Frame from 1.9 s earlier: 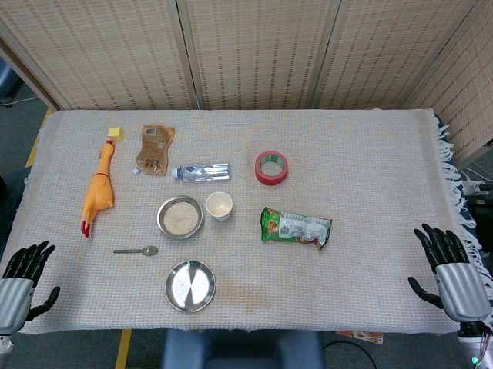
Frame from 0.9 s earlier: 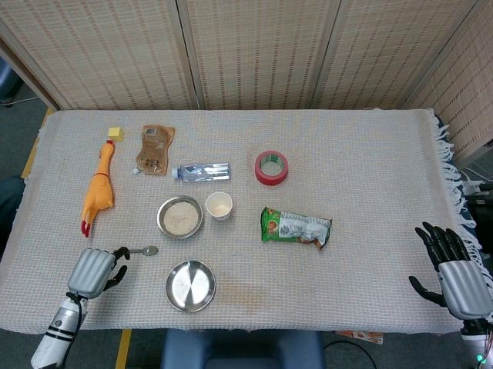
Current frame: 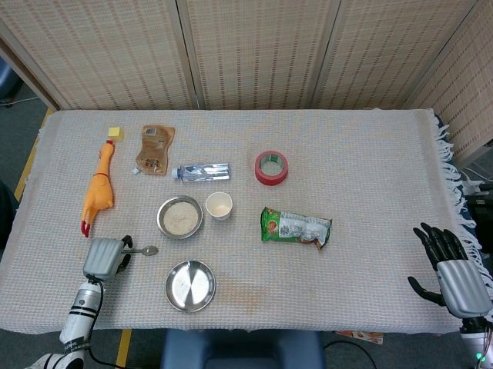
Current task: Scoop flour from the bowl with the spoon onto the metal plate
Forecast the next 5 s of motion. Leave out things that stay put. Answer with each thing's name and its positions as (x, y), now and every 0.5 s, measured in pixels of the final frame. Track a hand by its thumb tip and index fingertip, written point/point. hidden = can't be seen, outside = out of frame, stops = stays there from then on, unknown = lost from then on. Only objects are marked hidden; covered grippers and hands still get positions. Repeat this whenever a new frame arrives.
small metal spoon: (137, 251) (137, 251) (135, 252) (135, 253) (138, 246) (151, 228) (165, 213) (162, 213) (163, 214) (166, 217) (169, 218)
left robot hand: (129, 254)/(130, 247) (128, 254)/(129, 248) (127, 254)/(127, 249) (125, 255)/(126, 249) (127, 248)/(127, 242) (139, 229)/(139, 223) (159, 213)/(160, 205) (159, 212)/(164, 206) (159, 214)/(164, 208) (163, 216)/(167, 211) (166, 218)/(171, 214)
right robot hand: (409, 278)/(414, 228) (408, 278)/(412, 230) (407, 279)/(410, 230) (407, 280)/(410, 231) (408, 280)/(412, 231) (411, 278)/(419, 228) (414, 278)/(422, 229) (411, 283)/(418, 233) (408, 287)/(413, 236) stops

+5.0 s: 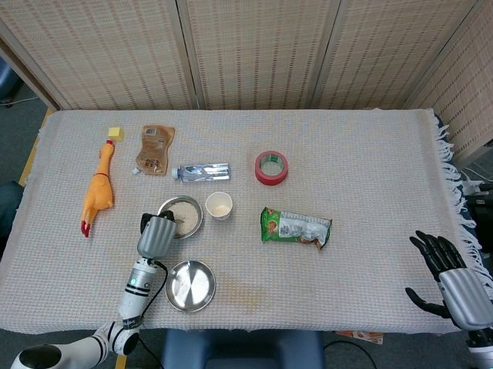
small metal spoon: (169, 218) (165, 218) (163, 219) (163, 218) (172, 210) (188, 201) (198, 197) (203, 195) (208, 196) (205, 196) (207, 216)
left robot hand: (166, 218)/(171, 214) (160, 216)/(164, 210) (154, 219)/(157, 212) (151, 219)/(153, 212) (159, 213)/(160, 206) (175, 203)/(176, 196) (187, 198)/(189, 190) (196, 196)/(199, 188) (202, 198)/(203, 191) (199, 198)/(200, 191) (194, 214)/(196, 207)

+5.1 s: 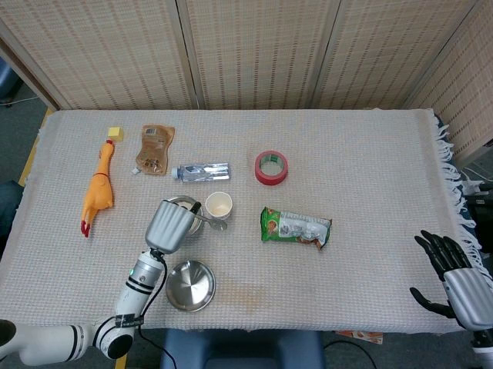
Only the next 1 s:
small metal spoon: (207, 220) (189, 274) (193, 278)
left robot hand: (193, 218)/(196, 211) (174, 270)/(177, 263) (180, 268)/(186, 260)

